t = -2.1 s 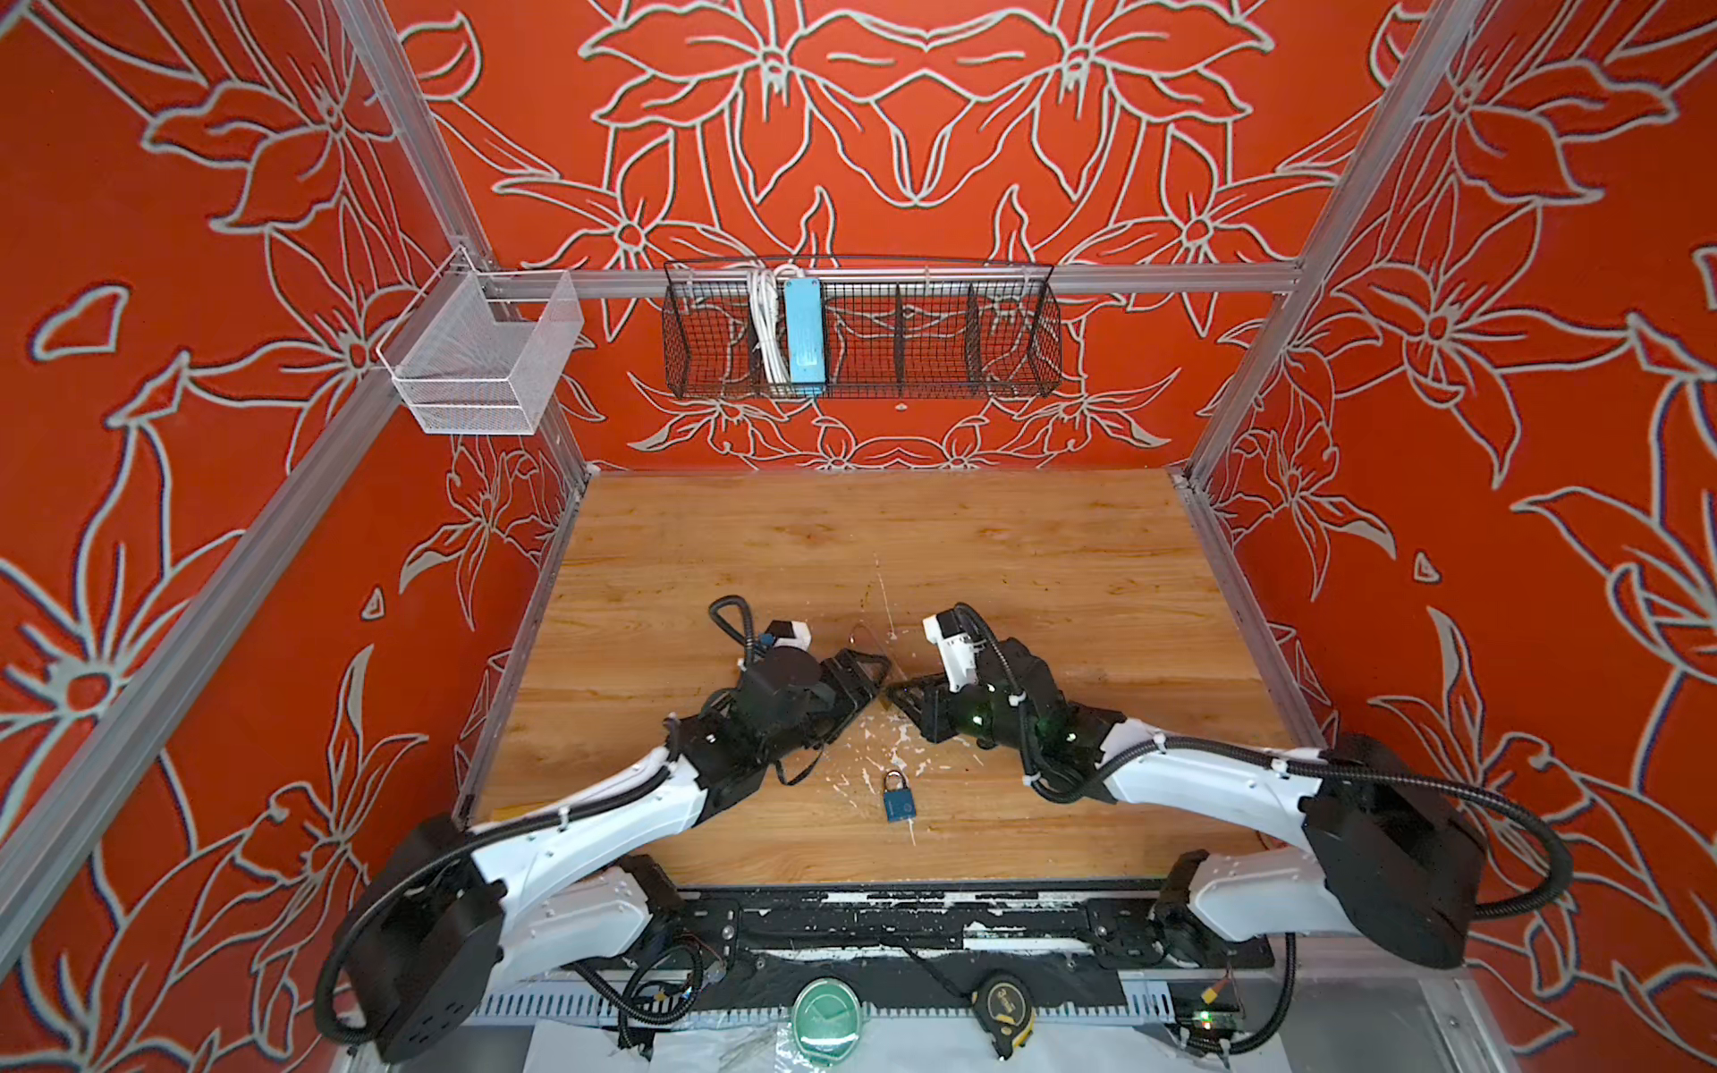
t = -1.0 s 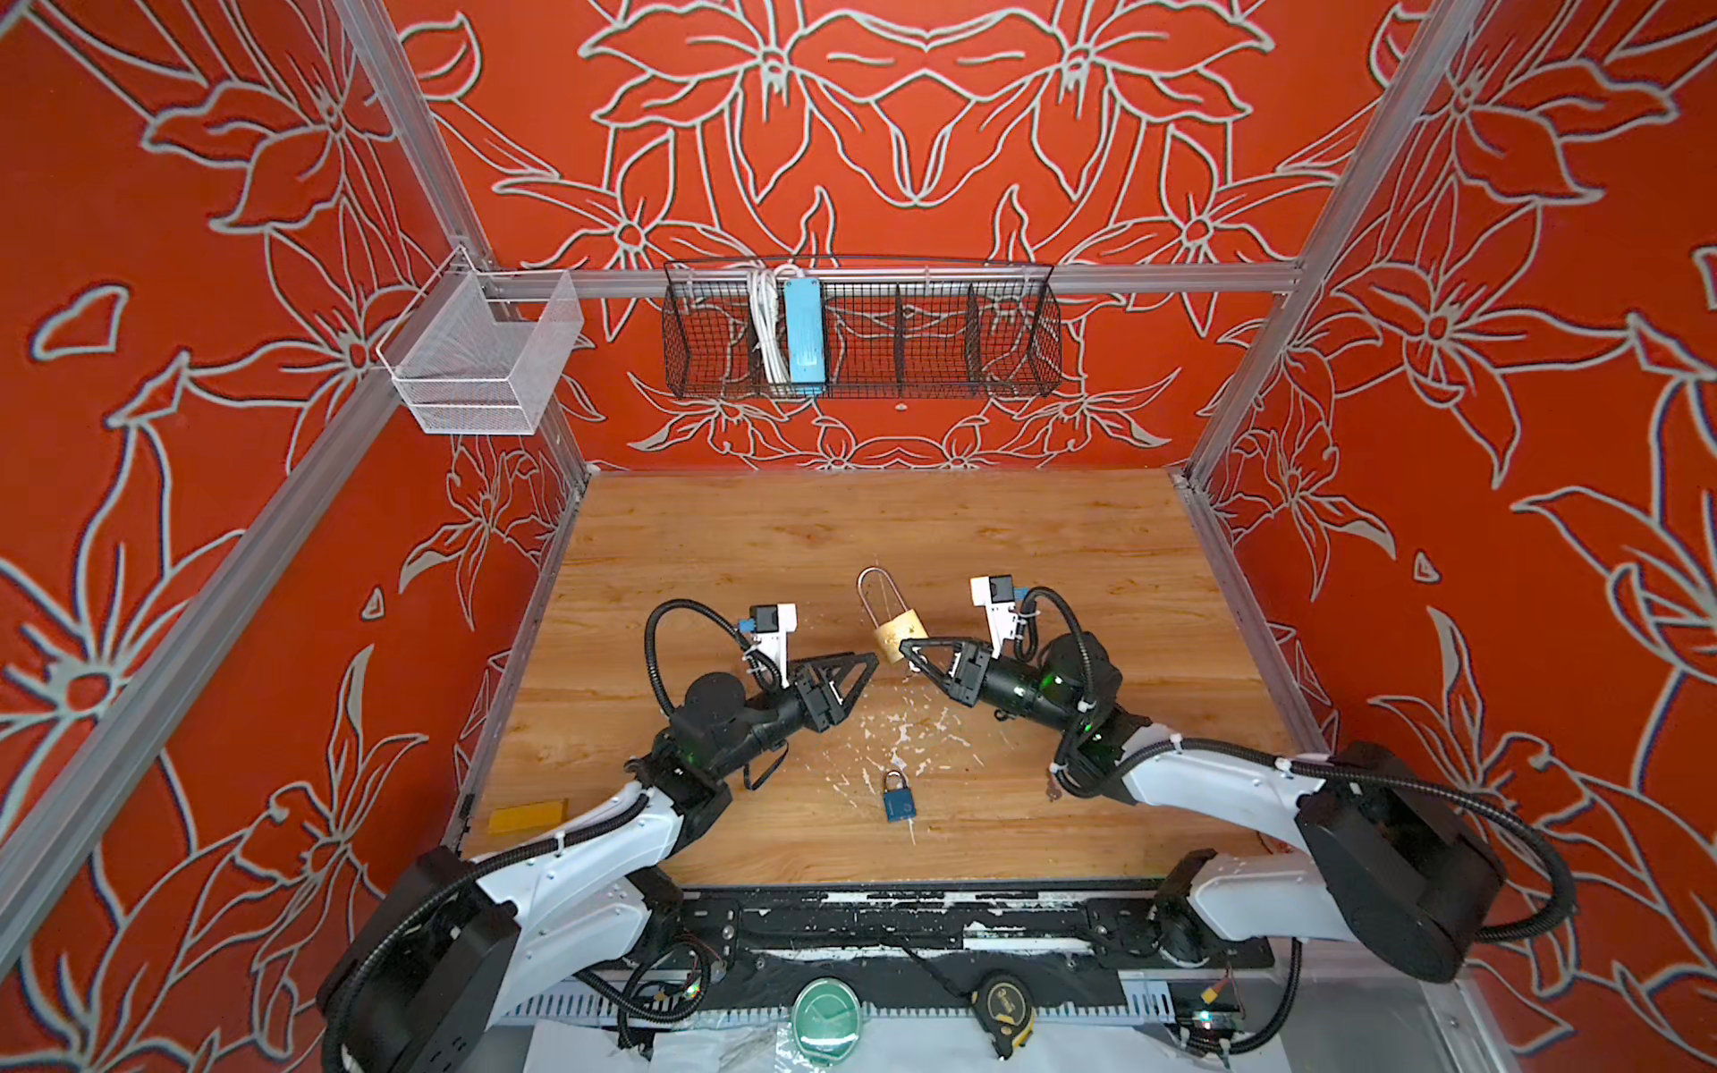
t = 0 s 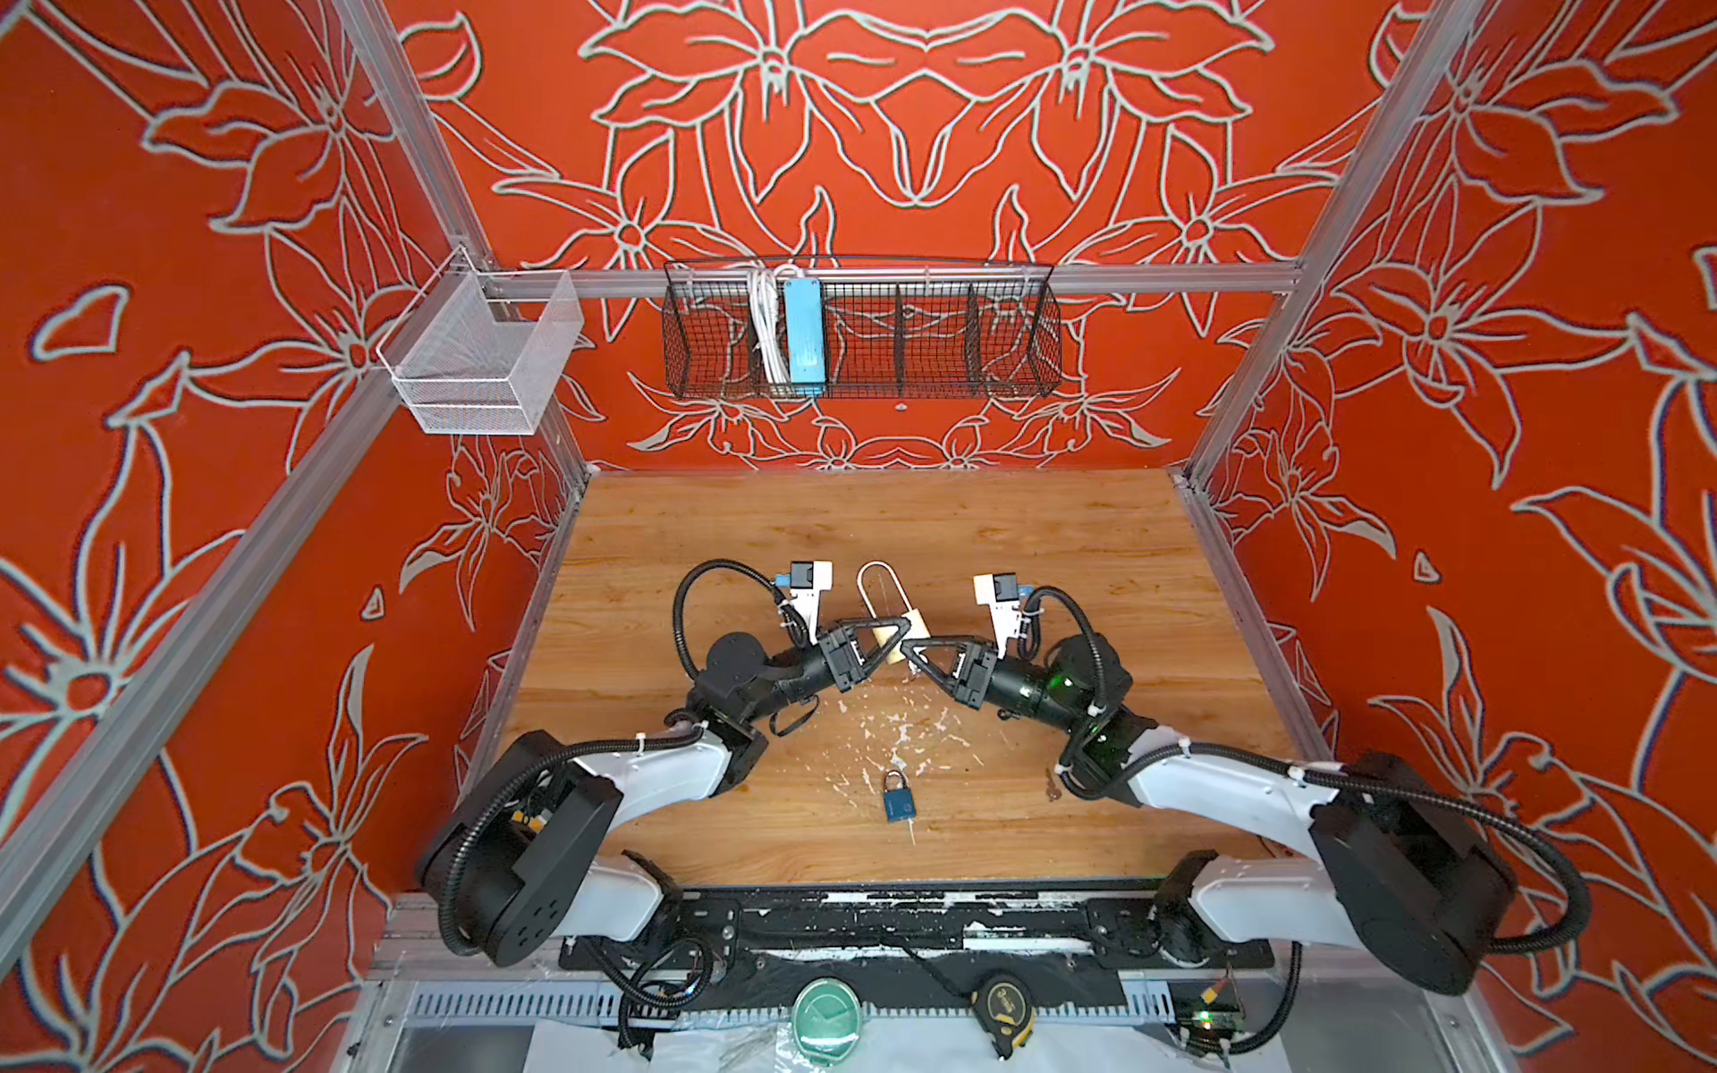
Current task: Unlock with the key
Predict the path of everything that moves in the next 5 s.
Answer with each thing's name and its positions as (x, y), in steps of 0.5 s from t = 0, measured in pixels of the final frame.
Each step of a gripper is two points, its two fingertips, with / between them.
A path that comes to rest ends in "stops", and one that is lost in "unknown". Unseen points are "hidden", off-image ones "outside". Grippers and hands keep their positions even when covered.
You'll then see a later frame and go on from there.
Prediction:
brass padlock: (893, 612) (894, 632) (896, 663) (898, 663) (900, 656) (902, 649) (904, 644) (909, 638) (888, 644) (826, 660) (850, 663)
robot's left gripper: (905, 624)/(907, 625) (900, 632)/(903, 633) (906, 674)/(908, 677) (907, 674)/(910, 677) (904, 666)/(913, 676) (902, 667)/(911, 677) (907, 668)/(913, 674) (914, 663)/(917, 666) (894, 667)/(899, 667) (836, 675)/(844, 670) (862, 677)/(868, 672)
robot's right gripper: (902, 645)/(904, 643) (910, 646)/(918, 640) (911, 636)/(923, 623) (900, 638)/(901, 636) (901, 632)/(902, 630) (908, 618)/(910, 617) (909, 615)/(911, 614) (912, 612)/(913, 611) (943, 617)/(968, 608) (980, 673)/(1019, 660) (960, 709)/(997, 689)

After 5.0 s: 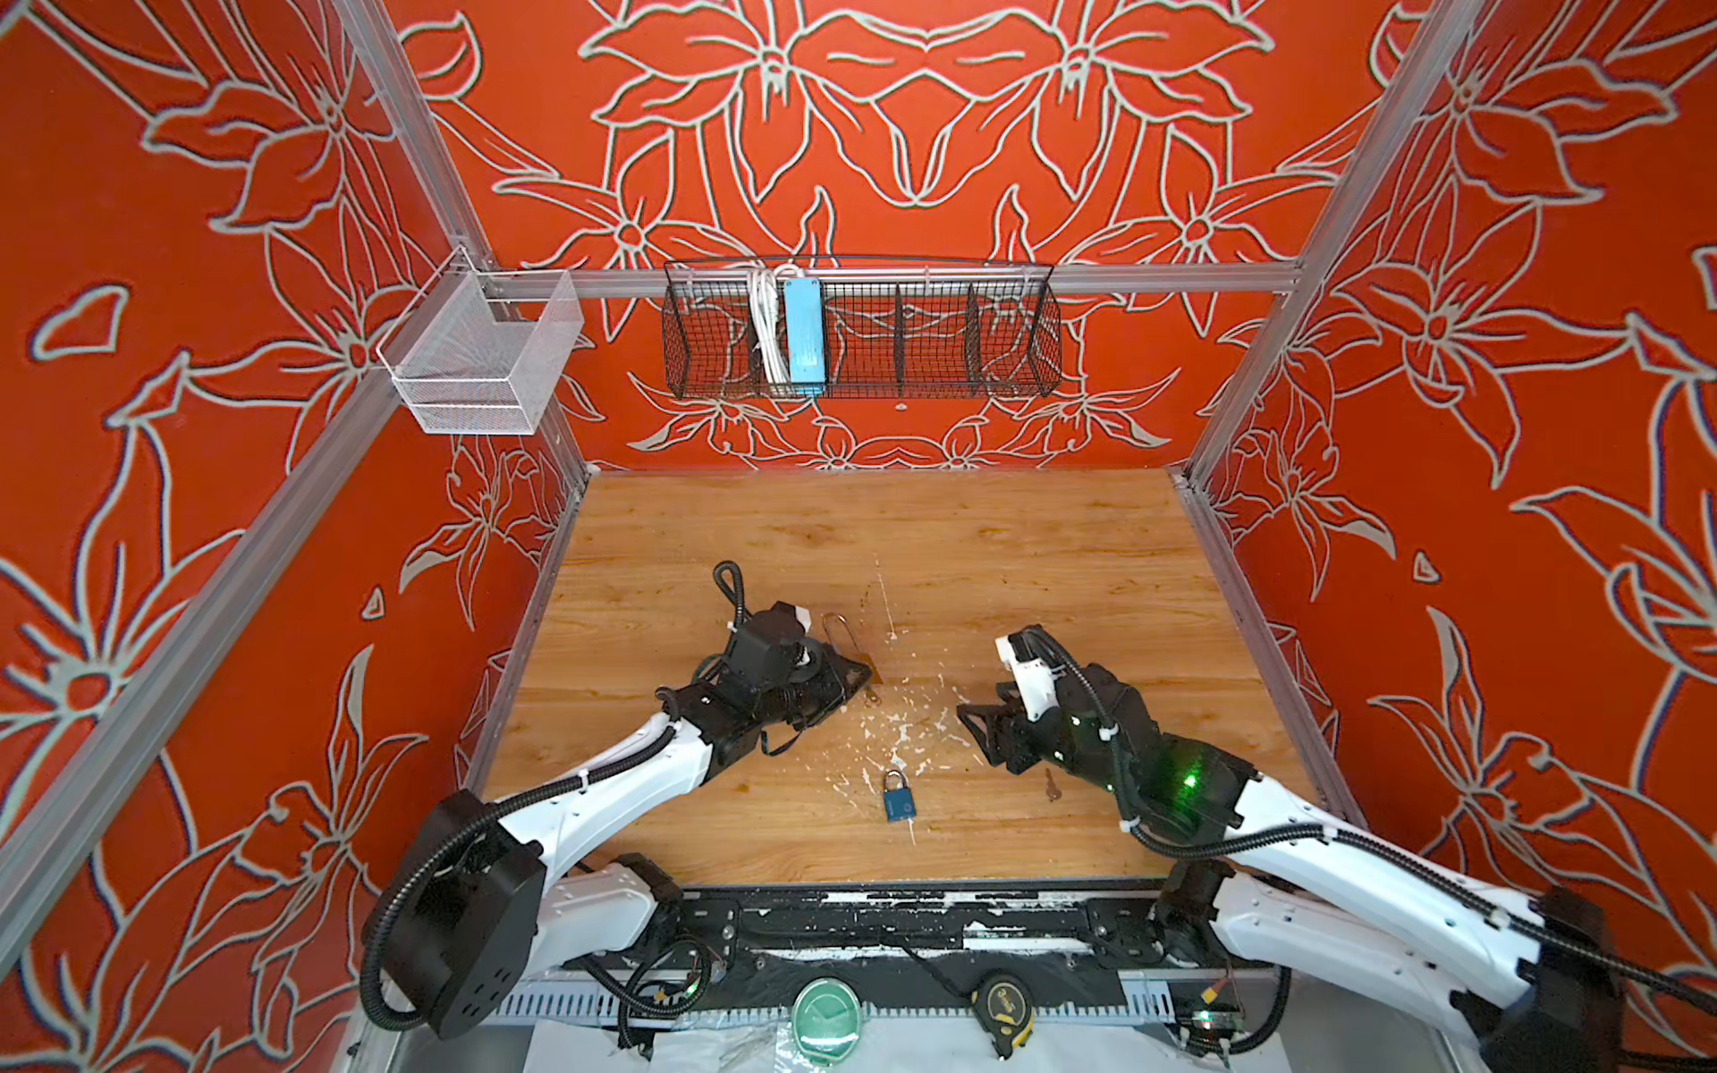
robot's right gripper: (960, 709)/(997, 689) (924, 725)/(958, 700) (900, 732)/(932, 706) (872, 730)/(901, 705) (857, 725)/(880, 706) (854, 720)/(869, 708) stops

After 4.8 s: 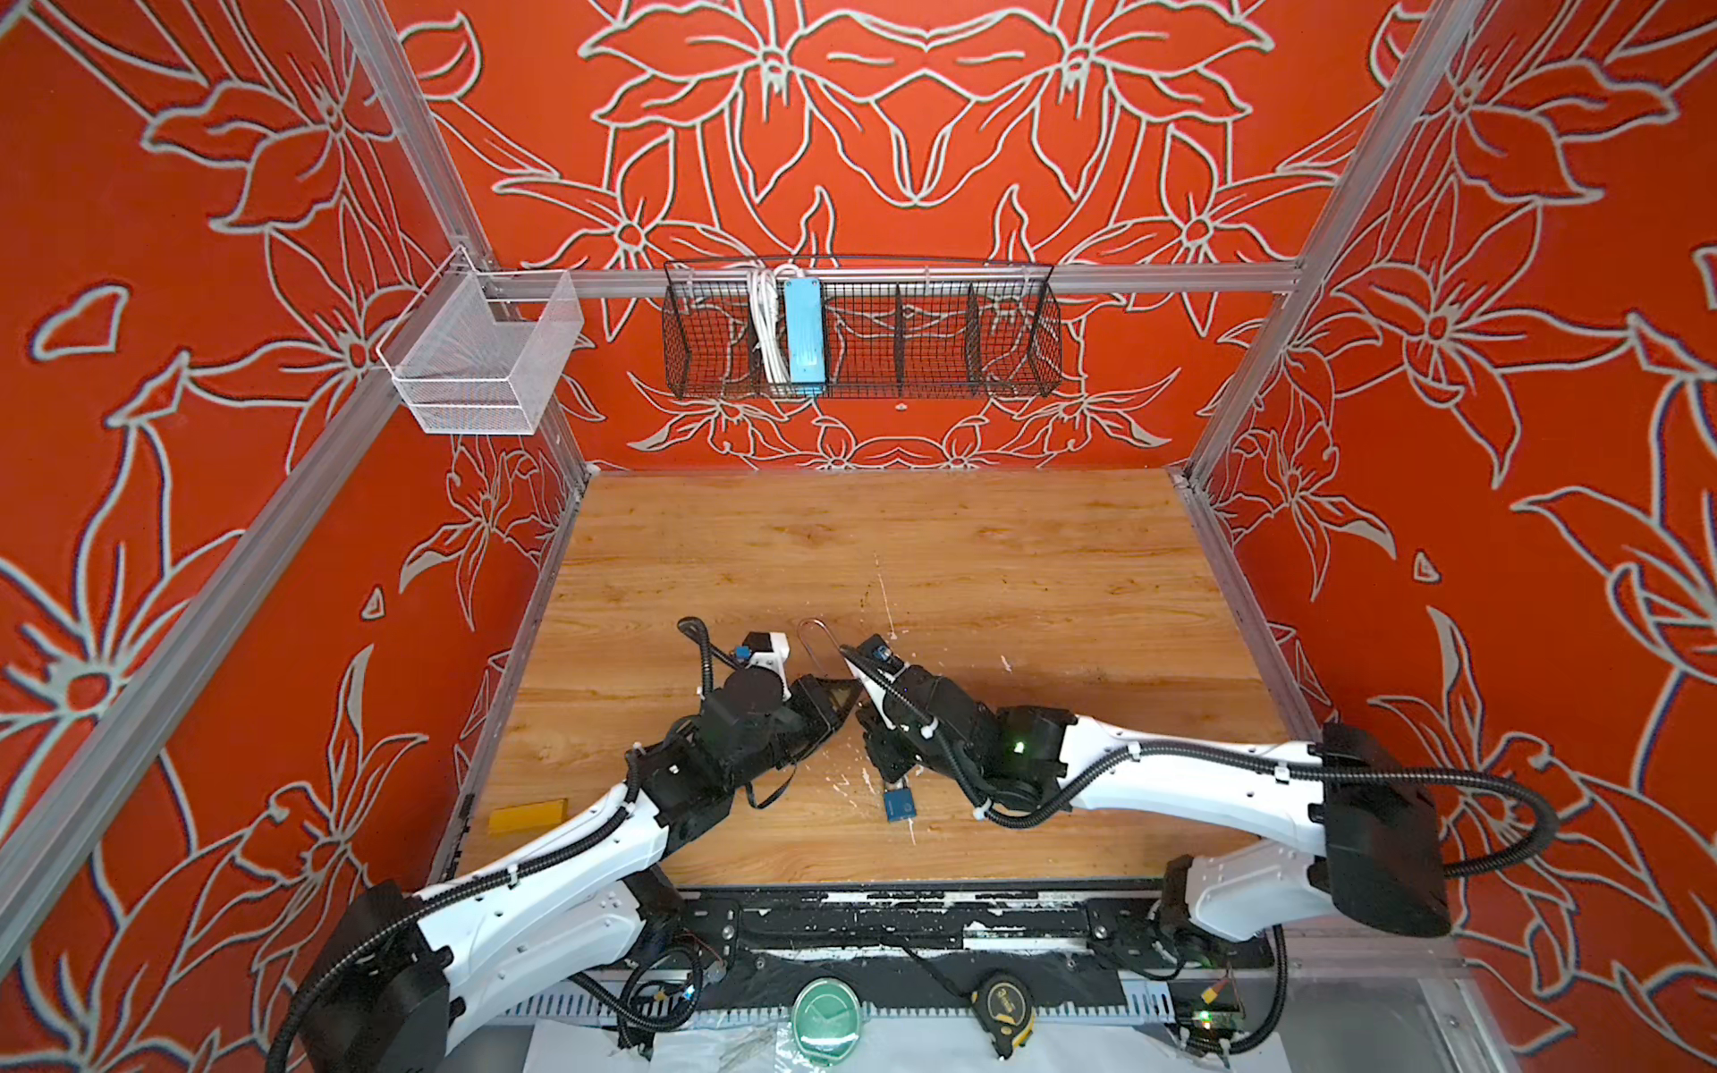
brass padlock: (829, 671) (821, 669) (848, 683) (861, 689) (861, 688) (853, 680) (862, 683) (879, 694) stops
robot's left gripper: (852, 691)/(858, 685) (847, 689)/(852, 684) (856, 707)/(863, 707) (870, 714)/(876, 715) (869, 714)/(876, 715) (862, 702)/(869, 703) (862, 711)/(868, 714) (877, 721)/(882, 725) stops
robot's right gripper: (859, 715)/(866, 709) (855, 722)/(882, 701) (898, 682)/(937, 662) (866, 667)/(886, 657) (865, 657)/(871, 655) (864, 647)/(876, 643) (902, 651)/(926, 646) (890, 648)/(903, 637) (882, 655)/(890, 648) stops

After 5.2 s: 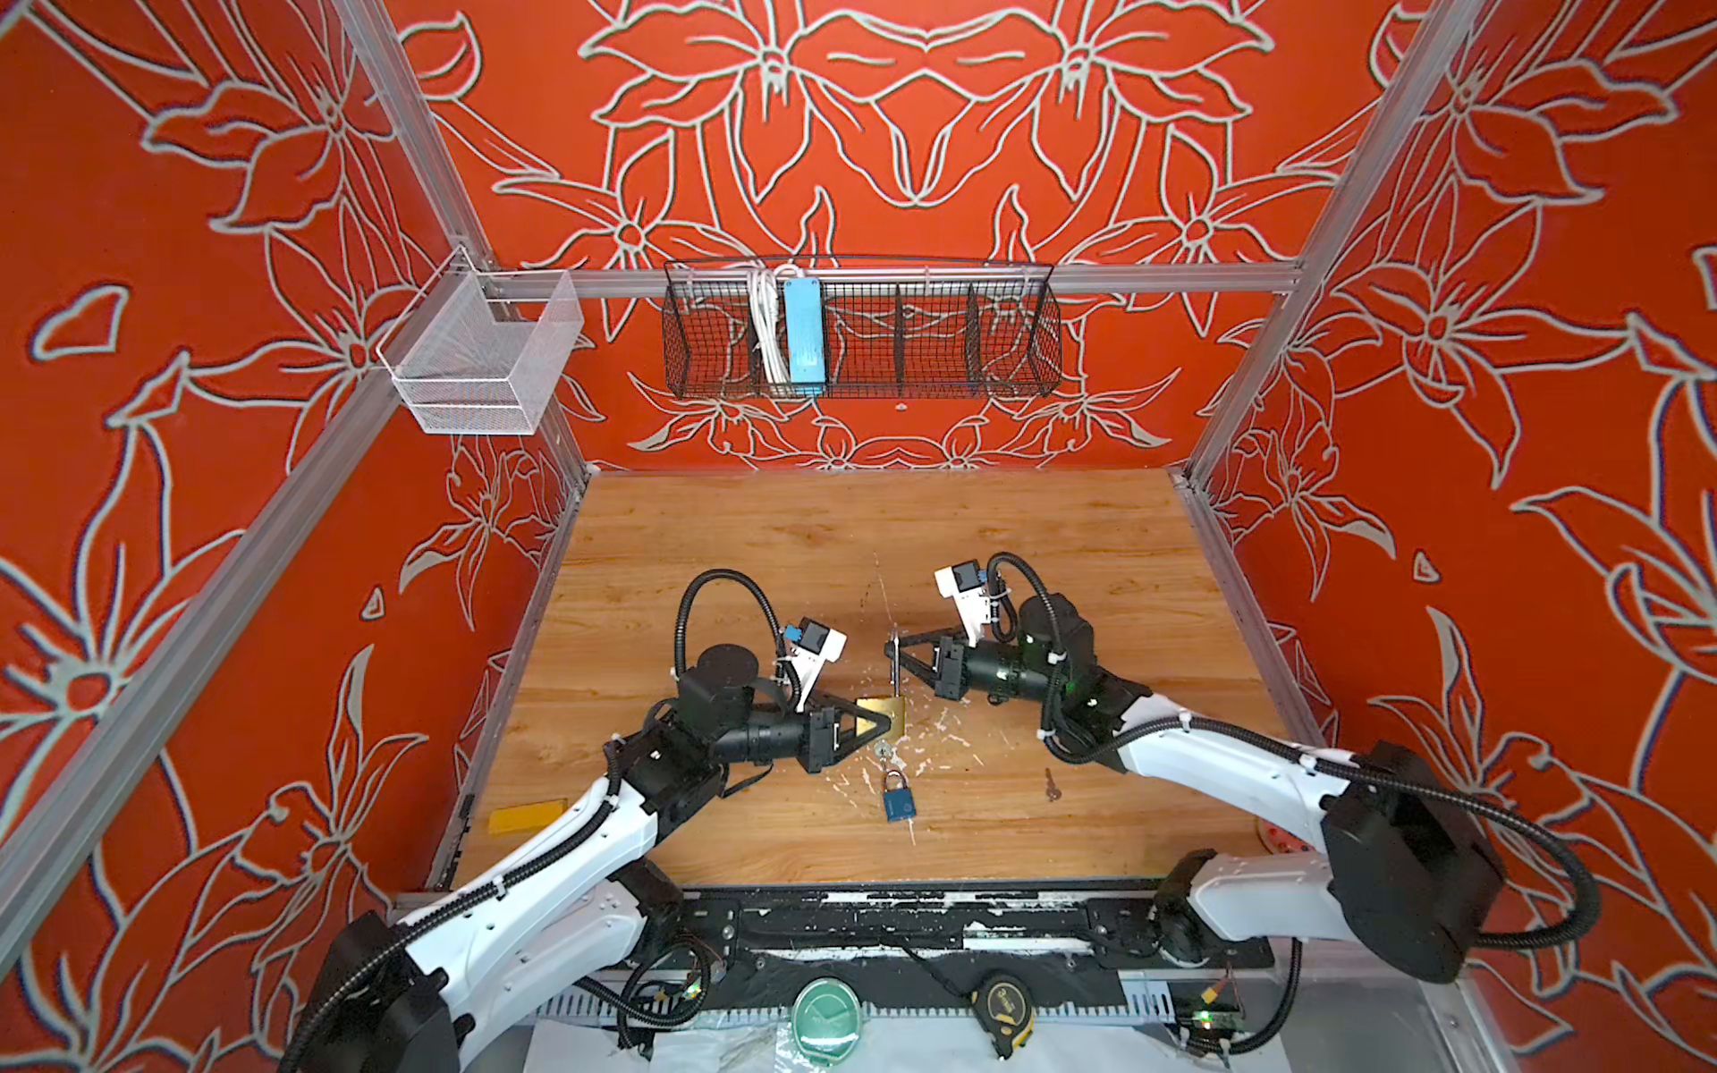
brass padlock: (883, 695) (875, 684) (888, 674) (893, 657) (893, 612) (904, 587) (940, 558) (938, 546) (926, 548) stops
robot's left gripper: (881, 719)/(886, 722) (864, 707)/(870, 710) (869, 695)/(875, 698) (883, 679)/(890, 682) (886, 633)/(894, 635) (900, 610)/(909, 610) (937, 581)/(945, 580) (942, 558)/(950, 556) (926, 559)/(932, 557) stops
robot's right gripper: (886, 650)/(887, 649) (897, 645)/(900, 644) (917, 640)/(920, 639) (944, 649)/(953, 646) (987, 678)/(1010, 665) (981, 742)/(1026, 714) (978, 742)/(1020, 702) (986, 730)/(1031, 692) stops

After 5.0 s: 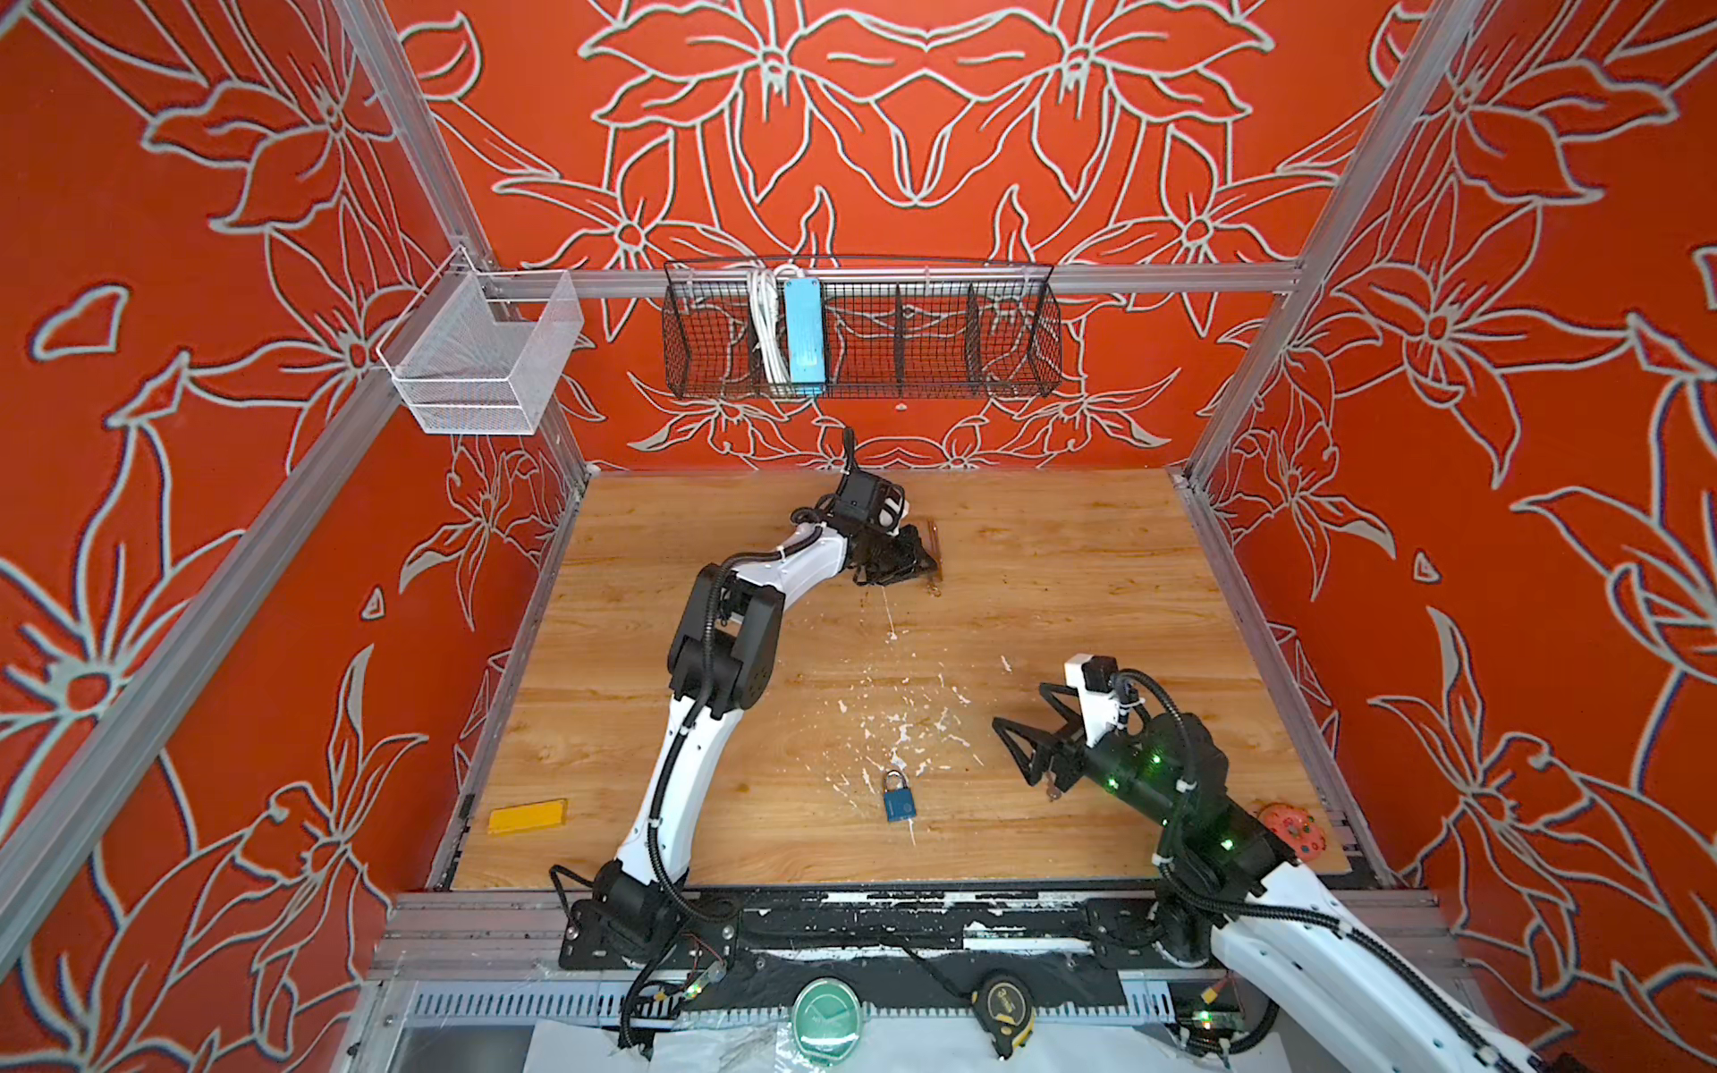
robot's left gripper: (928, 567)/(934, 564) (909, 570)/(916, 567) (901, 575)/(907, 572) (899, 575)/(906, 572) (886, 578)/(899, 572) (877, 579)/(895, 572) (859, 579)/(879, 572) (832, 682)/(856, 680) (847, 761)/(872, 762) (866, 754)/(889, 754) (866, 751)/(890, 749)
robot's right gripper: (996, 721)/(1039, 689) (994, 721)/(1037, 690) (995, 719)/(1038, 688) (995, 719)/(1038, 688) (994, 720)/(1037, 690) (992, 720)/(1035, 690) (995, 715)/(1039, 690) (1030, 712)/(1071, 715) (1064, 794)/(1091, 796) (1049, 792)/(1070, 794) (1056, 793)/(1058, 793)

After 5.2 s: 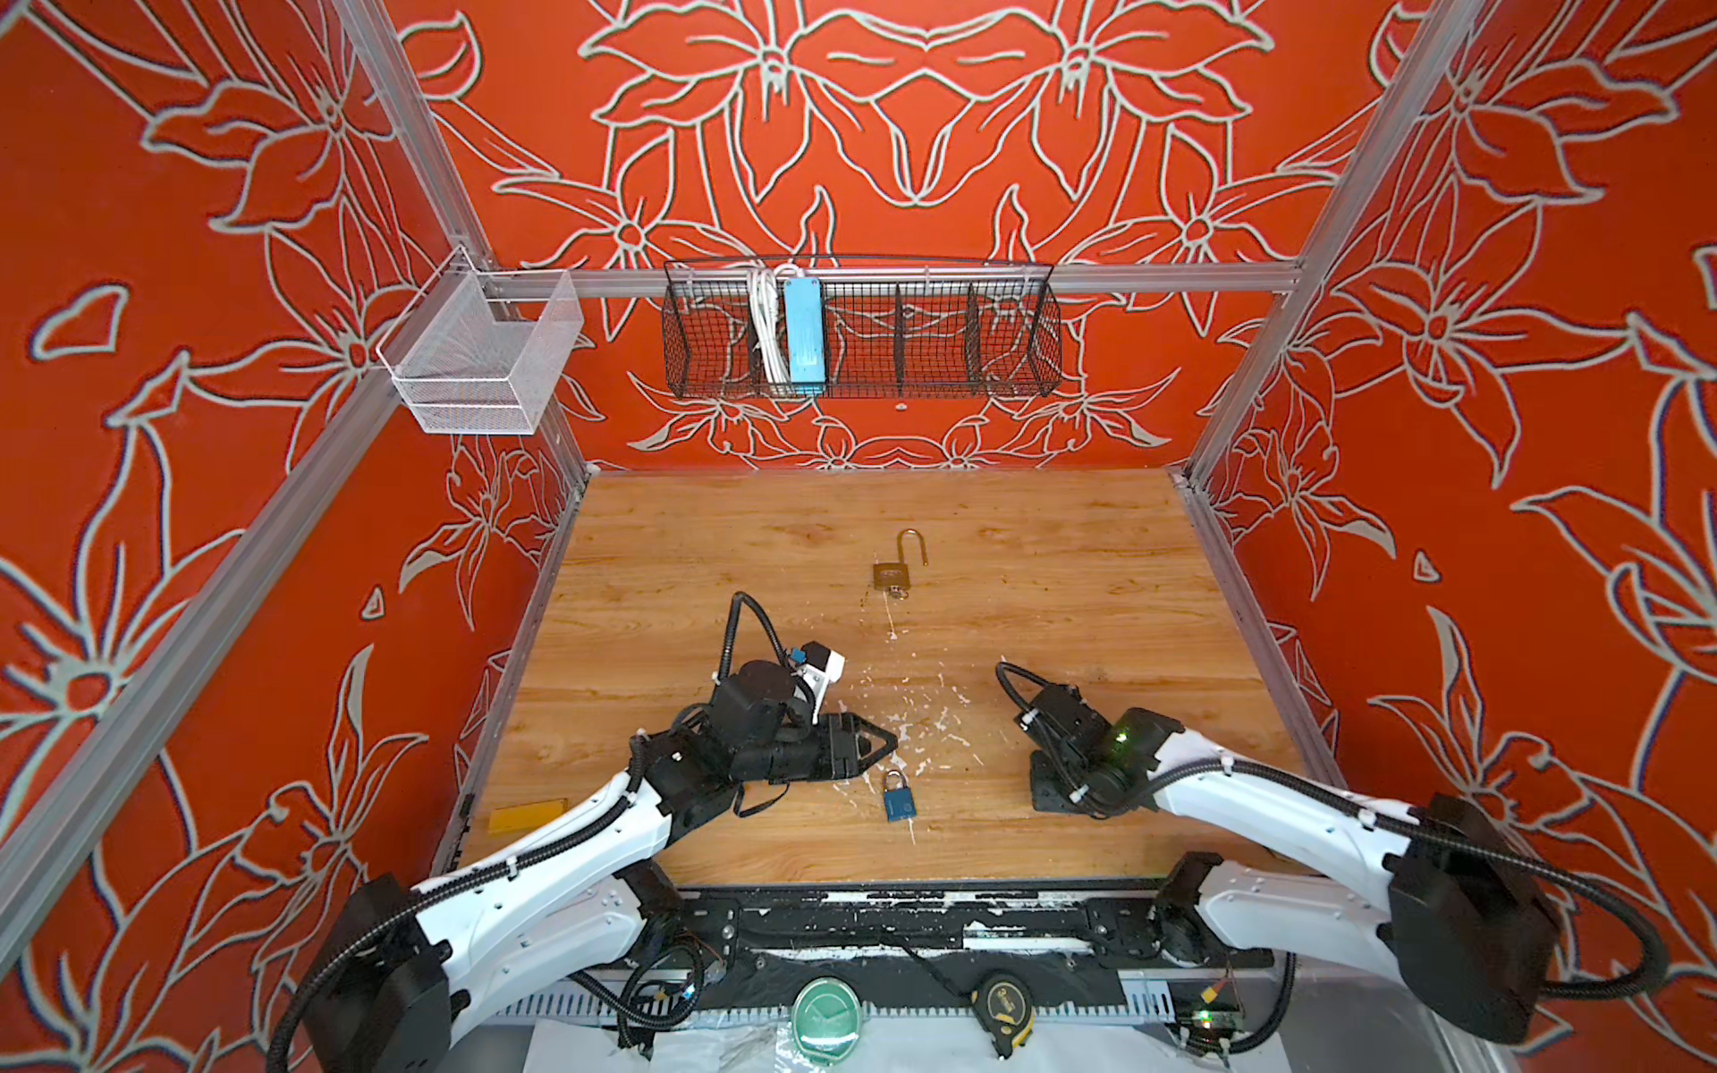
robot's left gripper: (872, 747)/(895, 744) (909, 751)/(931, 735) (948, 736)/(964, 704) (977, 738)/(984, 700) (993, 720)/(994, 687) (989, 710)/(988, 691) (987, 702)/(987, 695) (985, 694)/(985, 693) (944, 615)/(944, 614) (899, 634)/(900, 634) (915, 658)/(916, 659)
robot's right gripper: (1055, 790)/(1057, 790) (1023, 746)/(1025, 745) (996, 724)/(997, 724) (986, 713)/(987, 713) (978, 711)/(980, 710) (981, 706)/(983, 706) (988, 706)/(989, 705) (993, 711)/(994, 710) (992, 720)/(1027, 708) (969, 714)/(1004, 685) (929, 712)/(949, 677)

